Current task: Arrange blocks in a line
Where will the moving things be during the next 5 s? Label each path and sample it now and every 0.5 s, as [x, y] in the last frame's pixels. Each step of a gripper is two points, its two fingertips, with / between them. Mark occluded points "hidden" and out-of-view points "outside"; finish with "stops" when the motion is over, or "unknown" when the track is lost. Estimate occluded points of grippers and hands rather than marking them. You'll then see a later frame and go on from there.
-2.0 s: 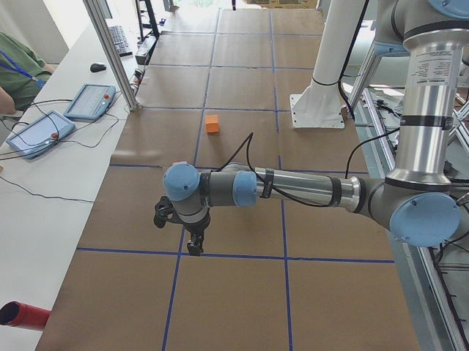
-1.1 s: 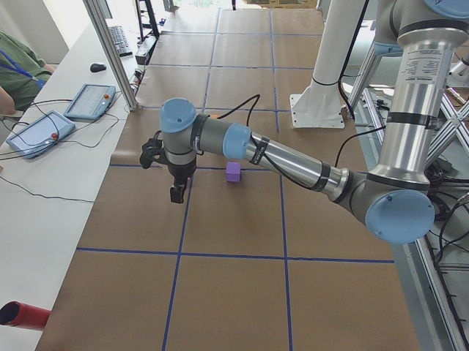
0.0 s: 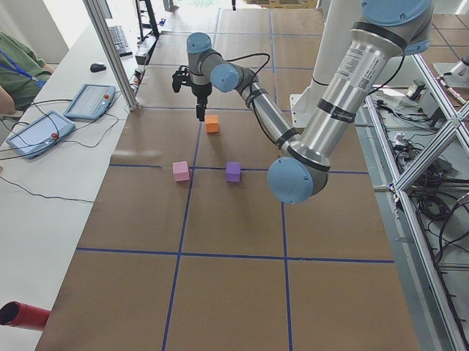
orange cube: [212, 124] [212, 124] [212, 124] [212, 124] [212, 124] [212, 124] [212, 119] [212, 112] [208, 120] [202, 134] [203, 145]
robot's left gripper: [204, 119]/[207, 104] [212, 115]/[211, 101] [214, 117]/[213, 104] [214, 122]/[213, 110] [210, 123]/[210, 112] [210, 128]/[210, 117] [211, 129]/[211, 119] [210, 119]/[210, 112] [207, 116]/[208, 110] [200, 140]/[201, 133] [203, 156]/[204, 148]

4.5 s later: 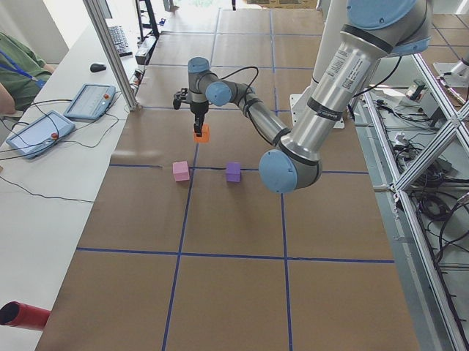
orange cube: [202, 133] [203, 144] [204, 156] [205, 165] [206, 168] [206, 168] [207, 168] [208, 168] [208, 170] hidden hidden
robot's left gripper: [199, 138]/[201, 131] [203, 155]/[204, 147] [203, 162]/[204, 154] [203, 170]/[204, 162] [203, 173]/[204, 165] [203, 172]/[204, 164] [205, 172]/[206, 163] [205, 176]/[207, 160] [204, 165]/[207, 150] [186, 151]/[194, 135] [168, 187]/[181, 168]

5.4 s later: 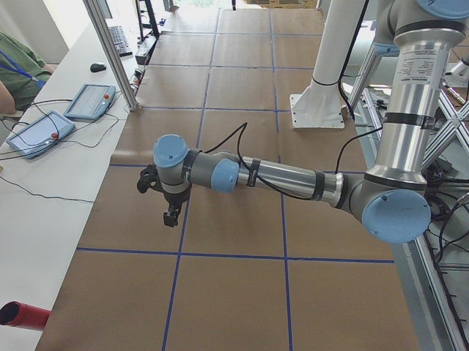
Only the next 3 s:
robot's left gripper: [175, 226]/[186, 203] [191, 257]/[195, 231] [195, 259]/[196, 233] [192, 259]/[194, 233] stops

